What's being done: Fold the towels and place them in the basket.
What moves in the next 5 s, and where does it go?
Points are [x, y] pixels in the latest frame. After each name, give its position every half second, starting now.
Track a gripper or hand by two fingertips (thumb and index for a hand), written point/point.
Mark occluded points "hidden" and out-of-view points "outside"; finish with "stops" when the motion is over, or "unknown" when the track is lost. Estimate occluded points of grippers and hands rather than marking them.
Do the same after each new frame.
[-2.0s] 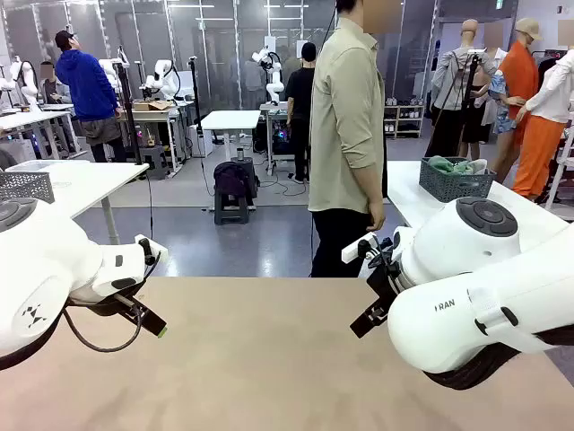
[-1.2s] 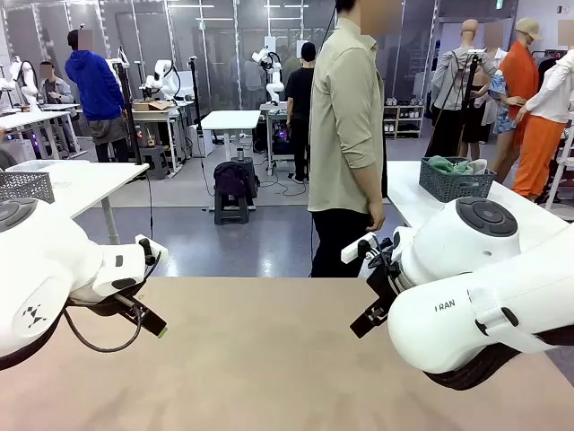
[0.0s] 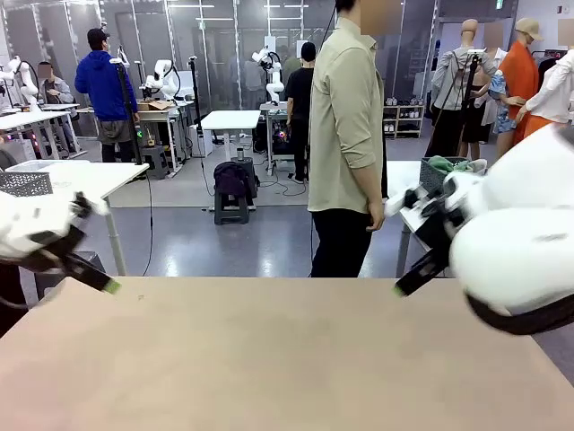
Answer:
dark gray perforated basket: [457, 180] [457, 180] [457, 180] [457, 180] [457, 180] [457, 180] [457, 180] [457, 180] [457, 170] [458, 153] [459, 136]
light gray towel: [474, 169] [474, 169] [474, 169] [474, 169] [474, 169] [474, 169] [474, 169] [474, 169] [465, 168] [448, 167] [432, 165]
hand on the left: [380, 224]/[369, 231] [380, 224]/[368, 230] [380, 223]/[367, 229] [379, 222]/[367, 228] [379, 221]/[366, 227] [380, 217]/[368, 223] [390, 194]/[381, 203] [427, 172]/[421, 183] [452, 157]/[450, 170] [457, 140]/[456, 152] [463, 123]/[462, 135]
hand on the right: outside outside outside outside outside outside outside [407, 148]/[410, 156] [427, 143]/[430, 148] [429, 130]/[432, 133] [430, 118]/[435, 119]
robot's left gripper: [118, 291]/[93, 272] [9, 251]/outside outside outside outside outside outside outside outside outside outside
robot's right gripper: [425, 268]/[396, 292] [507, 222]/[476, 246] outside outside outside outside outside outside outside outside outside

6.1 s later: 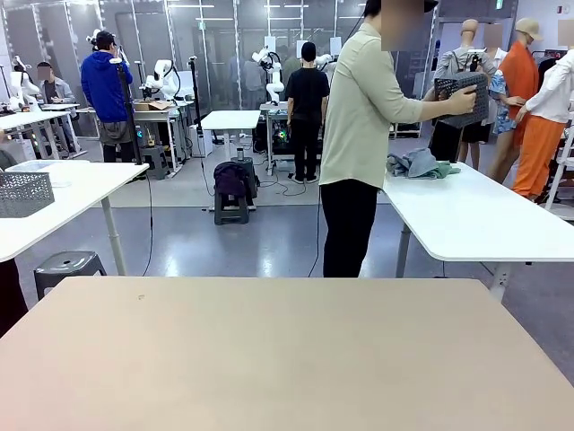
blue-gray towel: [409, 163] [409, 162] [409, 162] [409, 162] [409, 162] hidden hidden hidden hidden hidden [393, 156]
dark gray perforated basket: [461, 100] [479, 128] [497, 157] [515, 186] [533, 215] stops
hand on the left: [475, 86]/[476, 96] [445, 123]/[445, 132] [414, 159]/[413, 168] [384, 196]/[381, 204] [353, 233]/[350, 241] [353, 234]/[349, 243] [362, 219]/[358, 228] [376, 192]/[374, 202] [390, 166]/[390, 176] [404, 139]/[405, 149] [400, 129]/[400, 140]
hand on the right: [434, 91]/[439, 86] [453, 114]/[461, 112] [473, 136]/[483, 138] [492, 159]/[505, 164] [511, 182]/[526, 189] [489, 174]/[493, 186] [470, 161]/[470, 174] [454, 146]/[455, 158] [438, 131]/[439, 141] [423, 116]/[423, 125] [399, 114]/[400, 122]

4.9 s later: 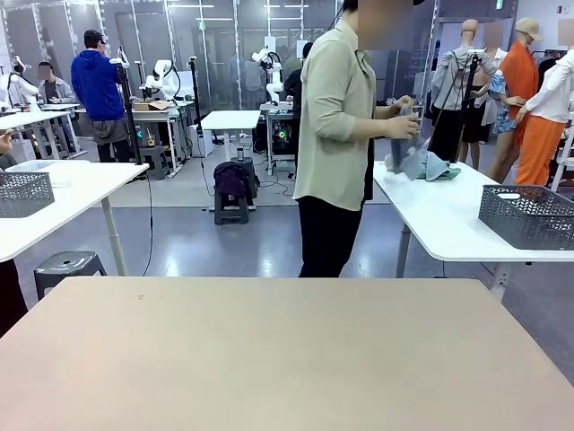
blue-gray towel: [406, 144] [339, 206] [291, 239] [283, 288] [276, 336] [270, 375] stops
hand on the left: [415, 118]/[418, 128] [337, 177]/[330, 188] [254, 207]/[249, 214] [239, 243]/[235, 254] [224, 279]/[221, 295] [219, 301]/[218, 319] [254, 266]/[257, 278] [293, 253]/[294, 263] [328, 243]/[325, 253] [359, 224]/[352, 234] [379, 230]/[367, 239]
hand on the right: [410, 103]/[411, 111] [358, 157]/[358, 165] [332, 206]/[336, 212] [334, 243]/[337, 254] [336, 280]/[337, 295] [343, 301]/[344, 319] [367, 259]/[378, 272] [366, 222]/[378, 230] outside outside outside
robot's left gripper: outside outside outside outside outside outside outside outside outside/[19, 47] [32, 145]/[84, 106] [72, 167]/[114, 130]
robot's right gripper: outside outside outside outside outside outside outside [529, 42]/[541, 119] [449, 106]/[469, 171] [396, 175]/[419, 226] [377, 209]/[398, 253]

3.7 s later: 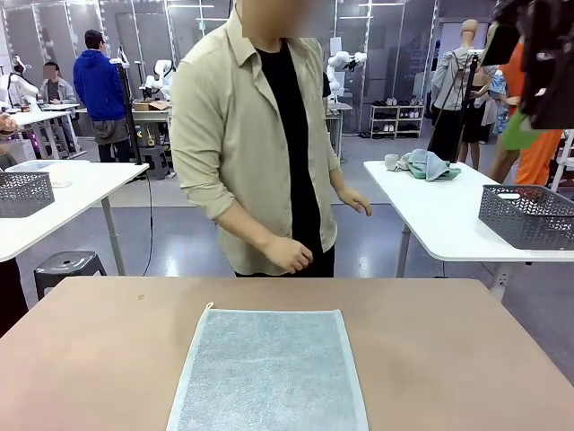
light gray towel: [396, 163] hidden hidden hidden hidden hidden hidden hidden hidden hidden [466, 140]
hand on the left: [309, 254]/[309, 265] [340, 235]/[335, 246] [371, 217]/[362, 227] [382, 236]/[370, 244] [392, 224]/[382, 231] outside outside outside outside [483, 103]/[488, 110] [474, 129]/[474, 140]
hand on the right: [359, 208]/[369, 215] outside outside outside outside outside outside outside outside [445, 104]/[450, 107] [449, 97]/[455, 101]
robot's left gripper: outside outside/[57, 74] [49, 158]/[98, 122] [73, 167]/[115, 130] [73, 168]/[115, 131] [135, 201]/[166, 169] [164, 233]/[188, 205] [183, 280]/[204, 252] [203, 310]/[214, 283] [196, 323]/[205, 296] [204, 345]/[209, 316]
robot's right gripper: [488, 70]/[504, 142] [422, 131]/[445, 190] [385, 193]/[408, 241] [376, 209]/[398, 254] [376, 207]/[398, 252] [359, 228]/[377, 267] [351, 251]/[365, 283] [343, 275]/[355, 303] [348, 299]/[353, 325] [353, 304]/[356, 331] [360, 324]/[362, 356]

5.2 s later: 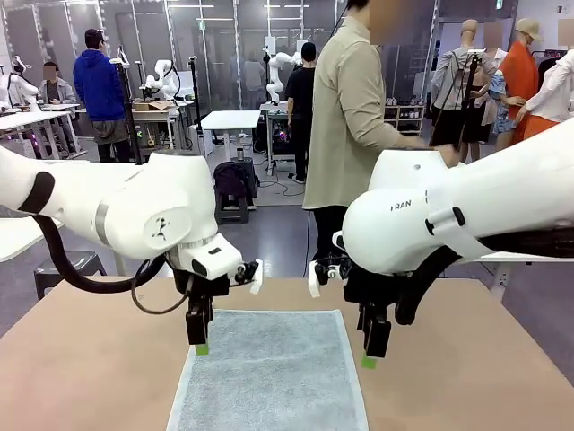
hand on the left: [456, 155]/[455, 166] [404, 186]/[404, 196] [426, 189]/[424, 199] [449, 191]/[445, 201] [464, 195]/[460, 204] [467, 199]/[465, 208] [449, 200]/[446, 208] [415, 193]/[411, 201] [413, 194]/[407, 202] [413, 203]/[408, 210] [425, 205]/[419, 213]
hand on the right: outside outside outside outside outside [404, 179]/[409, 182] outside [410, 167]/[422, 168] [421, 166]/[433, 171] [434, 195]/[444, 197] [431, 198]/[441, 202]
robot's left gripper: [204, 353]/[210, 321] [191, 392]/[200, 355] [182, 423]/[193, 381] [177, 429]/[189, 385] [178, 428]/[189, 385] outside/[180, 394] outside/[184, 393] outside/[189, 403] outside/[195, 399] outside/[196, 403] outside/[194, 410]
robot's right gripper: [362, 332]/[366, 365] [364, 362]/[370, 400] [368, 395]/outside [365, 396]/outside [365, 396]/outside [361, 397]/outside [358, 403]/outside [361, 419]/outside [354, 426]/outside [351, 420]/outside [351, 428]/outside

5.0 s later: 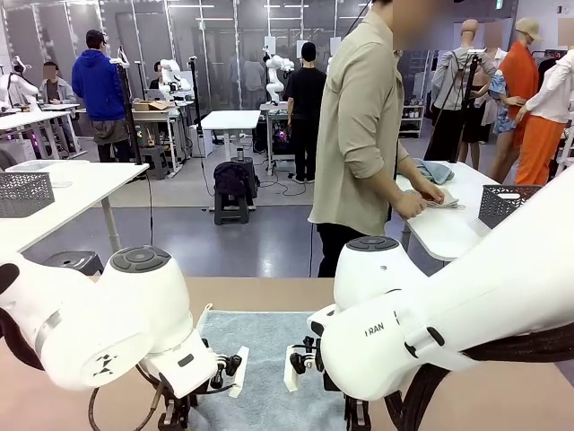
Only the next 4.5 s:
blue-gray towel: [269, 375] [267, 375] [264, 373] [261, 369] [257, 364] [256, 364] [256, 364] [260, 360] stops
light gray towel: [434, 198] [432, 199] [431, 199] [433, 194] [441, 188] hidden hidden hidden hidden [465, 233]
hand on the left: [425, 205]/[419, 213] [439, 201]/[433, 210] [446, 200]/[441, 209] [447, 193]/[442, 203] [451, 185]/[447, 195] [471, 206]/[468, 215] outside outside outside outside
robot's left gripper: outside/[194, 410] [180, 422]/[181, 419] [179, 414]/[180, 411] [177, 390]/[178, 387] [170, 366]/[170, 362] [167, 363]/[167, 360] [167, 363]/[168, 360] [179, 341]/[180, 338] [184, 327]/[185, 325] [198, 315]/[199, 313]
robot's right gripper: [351, 428]/outside [351, 429]/outside outside [338, 403]/[339, 405] [334, 382]/[334, 384] [318, 366]/[318, 368] [321, 370]/[322, 372] [309, 348]/[310, 349] [310, 338]/[310, 339] [308, 332]/[308, 333]

